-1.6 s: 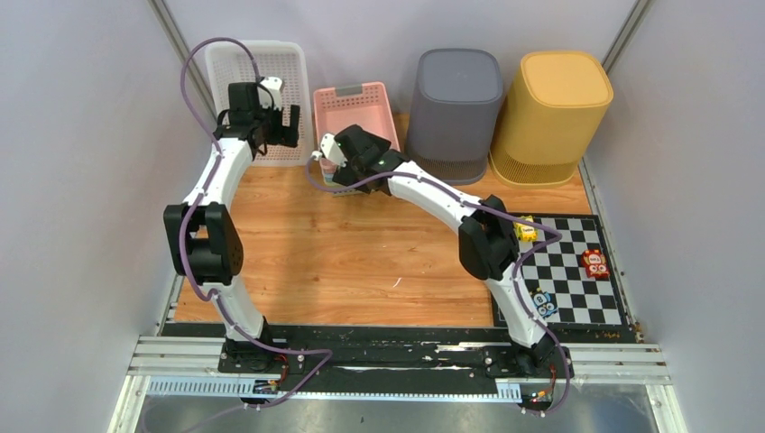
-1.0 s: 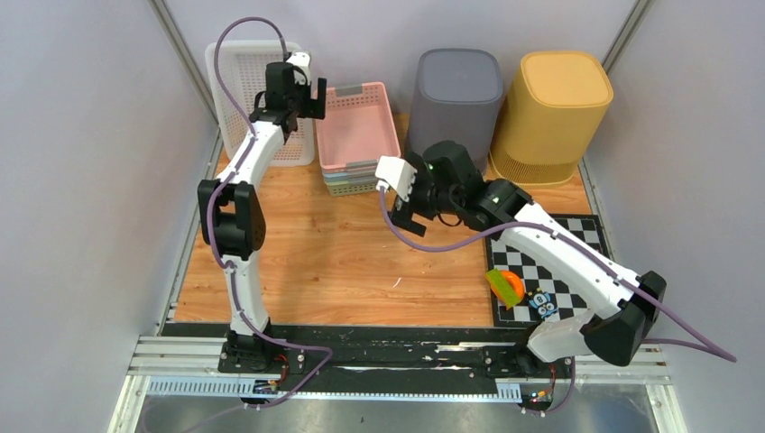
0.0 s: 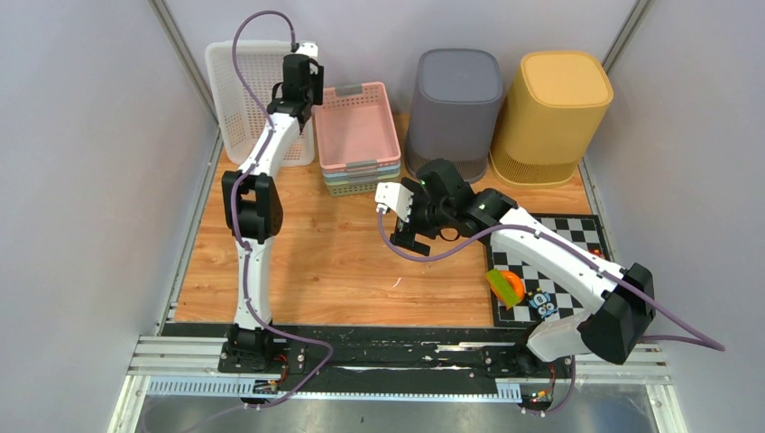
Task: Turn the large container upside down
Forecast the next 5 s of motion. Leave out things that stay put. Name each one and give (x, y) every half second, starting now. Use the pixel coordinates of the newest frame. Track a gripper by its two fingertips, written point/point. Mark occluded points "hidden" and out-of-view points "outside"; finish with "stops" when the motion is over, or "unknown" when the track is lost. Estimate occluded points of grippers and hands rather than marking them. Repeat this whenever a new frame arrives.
large white perforated basket: (261, 103) (259, 109) (257, 115) (237, 146) (215, 173) (216, 190) (251, 198) (298, 213) (308, 229) (315, 239) (321, 246)
robot's left gripper: (297, 88)/(314, 90) (304, 92)/(307, 93) (291, 104)/(295, 104) (261, 122)/(264, 121) (235, 148)/(239, 148) (232, 164)/(237, 164) (260, 172)/(264, 172) (299, 193)/(302, 194) (313, 218)/(315, 220) (322, 245)/(323, 248) (343, 267)/(343, 271)
robot's right gripper: (404, 243)/(411, 207) (404, 244)/(411, 207) (395, 230)/(402, 193) (366, 194)/(370, 159) (349, 172)/(355, 141) (332, 169)/(340, 138) (367, 198)/(381, 158) (413, 236)/(422, 195) (432, 254)/(440, 212) (437, 272)/(441, 229) (438, 275)/(440, 233)

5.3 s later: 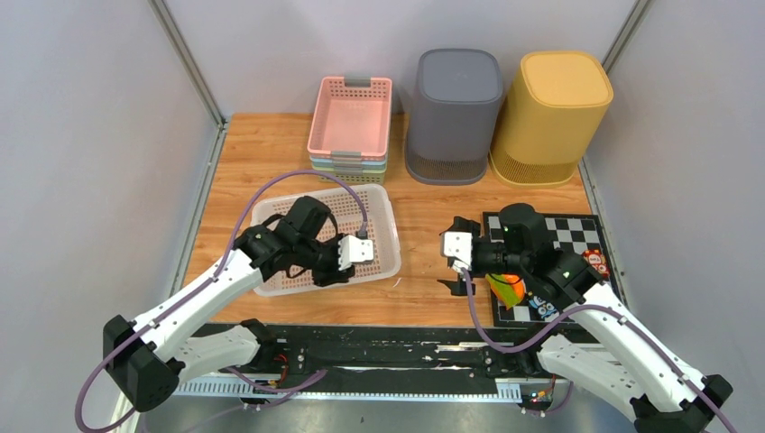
robot's left gripper: (349, 266)/(349, 281) (323, 228)/(334, 267) (297, 218)/(319, 250) (298, 219)/(320, 251) (298, 217)/(321, 249) (299, 218)/(321, 249) stops
robot's right gripper: (438, 278)/(440, 235) (436, 284)/(436, 243) (436, 280)/(437, 238) (434, 279)/(434, 237) (431, 281)/(430, 242) (428, 266)/(431, 227) (421, 260)/(414, 229) (401, 246)/(393, 226) (392, 246)/(384, 229) (386, 246)/(382, 240) (384, 245)/(383, 243)

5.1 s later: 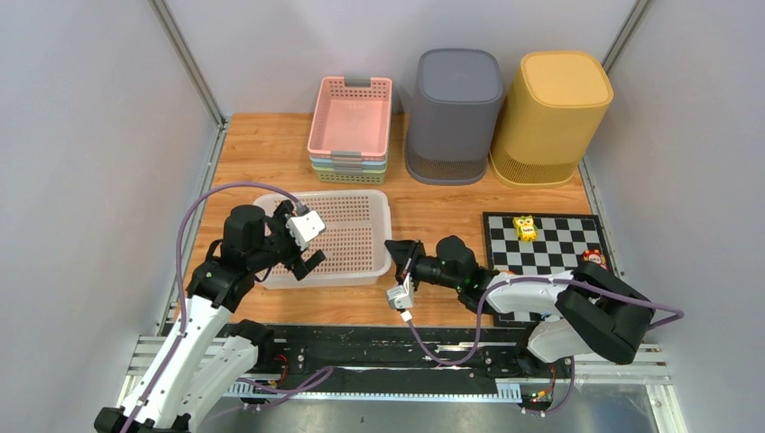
large white perforated basket: (324, 238) (324, 241) (323, 244) (322, 252) (324, 254) (329, 252) (335, 252) (337, 251) (338, 246) (339, 242) (339, 237)
robot's left gripper: (303, 222)/(324, 254) (293, 201)/(317, 236) (292, 204)/(316, 240) (294, 207)/(317, 244) stops
robot's right gripper: (384, 245)/(384, 244) (388, 246)/(388, 244) (385, 240)/(385, 239) (392, 248)/(392, 247) (399, 248)/(399, 246) (399, 244)/(399, 243) (403, 243)/(403, 241) (405, 244)/(405, 243) (406, 240)/(406, 239) (407, 236)/(407, 235) (406, 233)/(406, 233)

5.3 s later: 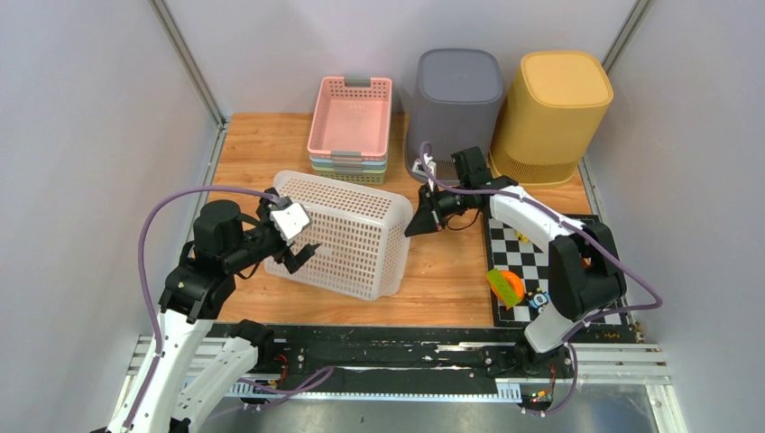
robot's left gripper: (298, 207)/(321, 242) (298, 207)/(321, 243) (298, 207)/(321, 243) (298, 207)/(321, 243) (298, 207)/(321, 243) (298, 207)/(321, 243) (298, 208)/(321, 243) (298, 208)/(321, 243) (299, 208)/(321, 244) (294, 205)/(317, 241) (284, 215)/(305, 248)
robot's right gripper: (405, 233)/(405, 232) (402, 236)/(403, 236) (404, 235)/(404, 235) (407, 238)/(407, 238) (406, 242)/(407, 242) (407, 243)/(409, 244) (409, 243)/(411, 243) (409, 242)/(412, 243) (410, 235)/(413, 235) (410, 228)/(415, 226) (406, 220)/(414, 212)

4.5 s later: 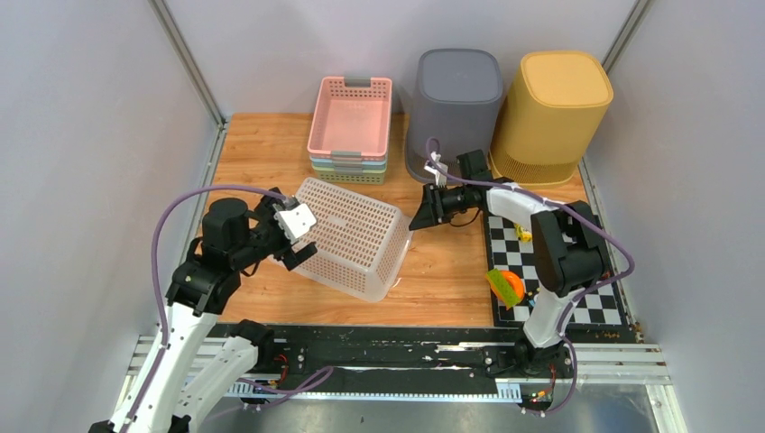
large white perforated basket: (347, 239) (347, 239) (347, 239) (325, 234) (303, 232) (294, 241) (295, 244) (295, 244) (295, 244) (283, 231) (269, 230)
robot's left gripper: (294, 205)/(316, 240) (284, 216)/(305, 248) (277, 219)/(298, 249) (267, 216)/(291, 243) (266, 223)/(290, 252) (281, 229)/(302, 260) (293, 215)/(315, 246) (301, 200)/(324, 229) (294, 191)/(320, 214) (273, 177)/(304, 194) (258, 175)/(289, 190)
robot's right gripper: (410, 227)/(415, 226) (406, 220)/(414, 212) (398, 210)/(407, 203) (380, 224)/(389, 216) (346, 230)/(355, 220) (333, 233)/(341, 219) (344, 195)/(354, 171) (353, 187)/(366, 160) (356, 185)/(368, 158) (357, 185)/(369, 158) (348, 178)/(358, 151)

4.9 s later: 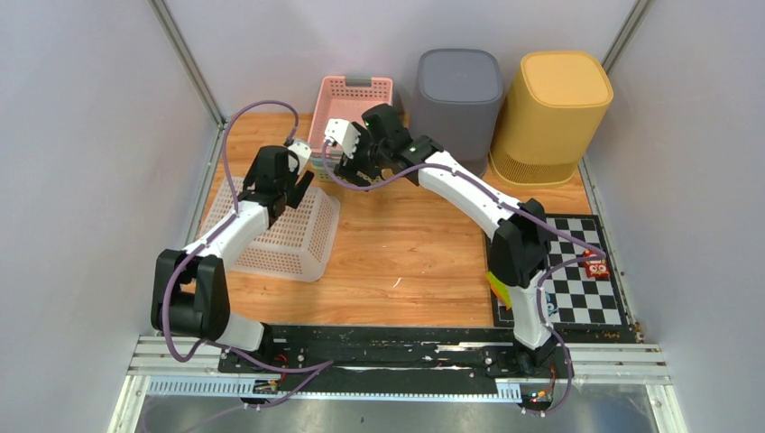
large white perforated basket: (270, 230) (263, 231) (261, 231) (260, 233) (259, 236) (255, 240) (259, 225) (269, 204) (286, 175) (295, 154) (295, 141)
pink-topped stack of small baskets: (350, 129) (350, 129) (350, 129) (353, 140) (356, 149) (354, 157) (369, 185) (384, 207) (397, 222) (403, 228) (403, 228)
robot's left gripper: (258, 175)/(289, 190) (248, 176)/(280, 190) (237, 171)/(273, 184) (222, 203)/(259, 215) (213, 215)/(252, 225) (210, 228)/(246, 240) (216, 214)/(249, 228) (232, 185)/(265, 198) (256, 158)/(288, 168) (266, 135)/(297, 144) (267, 120)/(296, 131)
robot's right gripper: (349, 180)/(359, 153) (350, 174)/(358, 147) (354, 180)/(360, 154) (360, 182)/(362, 163) (370, 194)/(370, 189) (378, 201)/(377, 197) (397, 226)/(396, 223) (421, 256)/(420, 253) (437, 280)/(435, 271) (446, 288)/(442, 272) (446, 288)/(442, 271)

